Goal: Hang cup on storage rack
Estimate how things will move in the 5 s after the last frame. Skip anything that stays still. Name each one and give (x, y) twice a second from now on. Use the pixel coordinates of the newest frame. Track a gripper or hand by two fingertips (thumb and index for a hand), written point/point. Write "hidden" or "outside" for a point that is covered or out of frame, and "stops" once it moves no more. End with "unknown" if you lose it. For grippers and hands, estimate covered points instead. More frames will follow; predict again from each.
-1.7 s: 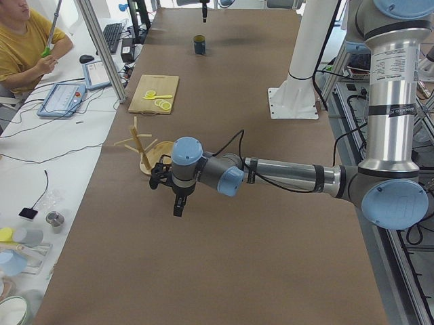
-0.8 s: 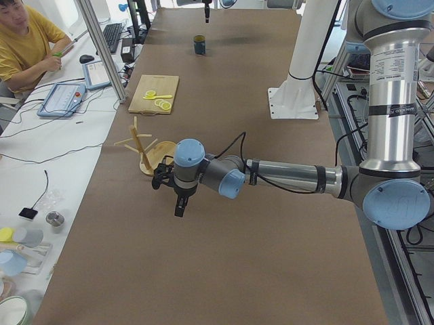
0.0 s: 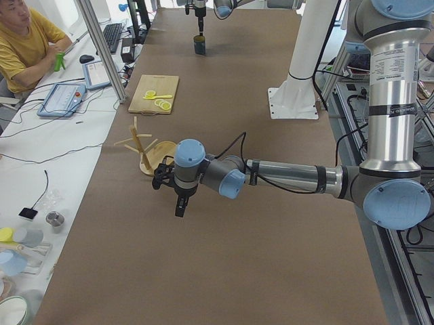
dark blue mug with yellow interior: (199, 45) (199, 45) (199, 48) (198, 57) (198, 67) (202, 79) (209, 87) (216, 96) stops
human hand on the left: (56, 46)/(60, 49) (57, 54)/(62, 57) (58, 59)/(64, 62) (57, 60)/(64, 62) (57, 60)/(64, 63) (55, 63)/(61, 66) (46, 74)/(50, 76) (37, 85)/(40, 87) (32, 92)/(36, 95) outside outside
human hand on the right: (52, 60)/(50, 65) (49, 58)/(46, 64) (47, 58)/(43, 64) (47, 58)/(43, 63) (47, 58)/(43, 63) (46, 59)/(44, 65) (45, 66)/(44, 71) (43, 73)/(45, 77) (40, 77)/(37, 83) outside outside
robot's left gripper: (181, 213)/(187, 192) (181, 211)/(186, 190) (180, 210)/(185, 189) (179, 210)/(184, 189) (180, 211)/(185, 190) (180, 212)/(185, 191) (179, 209)/(184, 188) (179, 196)/(184, 176) (190, 159)/(195, 141) (203, 123)/(209, 108) (214, 106)/(223, 94)
robot's right gripper: (200, 37)/(200, 31) (198, 41)/(198, 35) (198, 42)/(198, 38) (196, 41)/(196, 40) (194, 56)/(194, 55) (202, 77)/(202, 77) (211, 88)/(211, 88) (213, 90)/(212, 86) (207, 74)/(206, 68) (202, 60)/(201, 55) (201, 55)/(200, 49)

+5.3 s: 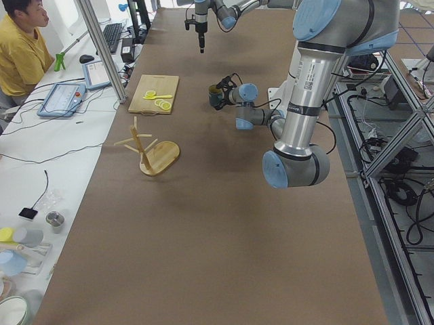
dark blue mug with yellow interior: (216, 96) (216, 96) (216, 96) (216, 96) (216, 96) (216, 96) (211, 91) (206, 87) (194, 86) (176, 90) (159, 95)
robot's left gripper: (216, 106)/(227, 96) (215, 109)/(227, 101) (214, 107)/(226, 100) (214, 107)/(225, 101) (213, 107)/(224, 102) (214, 106)/(222, 102) (216, 103)/(219, 102) (214, 97)/(216, 94) (202, 92)/(204, 89) (183, 94)/(183, 90) (162, 95)/(160, 92)

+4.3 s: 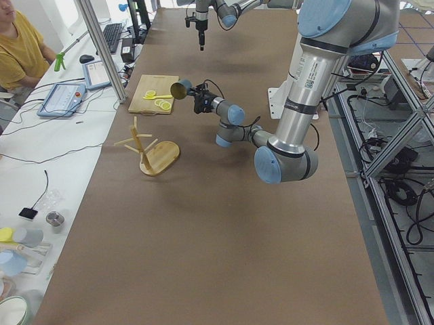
dark blue mug with yellow interior: (181, 89) (165, 94) (148, 99) (135, 104) (136, 112) (136, 120) (135, 123) stops
human hand on the left: (41, 79)/(45, 81) (41, 79)/(45, 81) (41, 79)/(45, 81) (41, 79)/(45, 81) (41, 79)/(45, 81) (41, 79)/(45, 81) (41, 79)/(45, 81) (40, 79)/(45, 81) (40, 79)/(44, 81) (30, 57)/(33, 56) (16, 21)/(16, 16)
robot's left gripper: (191, 93)/(191, 89) (168, 94)/(167, 90) (154, 96)/(152, 93) (144, 100)/(141, 98) (143, 108)/(140, 107) (145, 115)/(141, 113) (146, 120)/(143, 118) (152, 121)/(140, 115) (171, 133)/(160, 121) (175, 159)/(173, 139) (161, 204)/(167, 184)
robot's right gripper: (201, 51)/(200, 45) (200, 51)/(199, 45) (200, 50)/(199, 44) (200, 50)/(199, 44) (199, 50)/(198, 44) (199, 50)/(198, 45) (200, 50)/(199, 44) (199, 49)/(198, 43) (198, 47)/(198, 41) (195, 34)/(196, 28) (201, 19)/(201, 12)

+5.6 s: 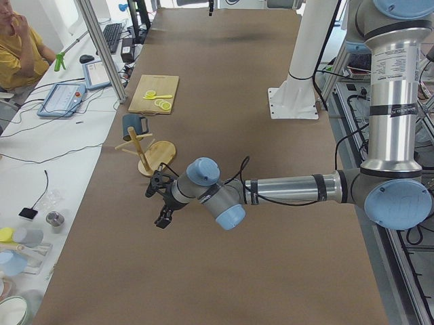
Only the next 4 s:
human hand on the left: (15, 20)/(14, 14) (15, 20)/(15, 13) (17, 26)/(18, 20) (24, 47)/(26, 44) (31, 68)/(34, 68) (36, 83)/(40, 85) stops
robot's left gripper: (158, 222)/(165, 201) (177, 203)/(180, 181) (190, 203)/(193, 182) (198, 198)/(201, 177) (201, 208)/(204, 186) (203, 210)/(205, 188) (201, 211)/(202, 188) (200, 210)/(201, 187) (200, 207)/(201, 185)

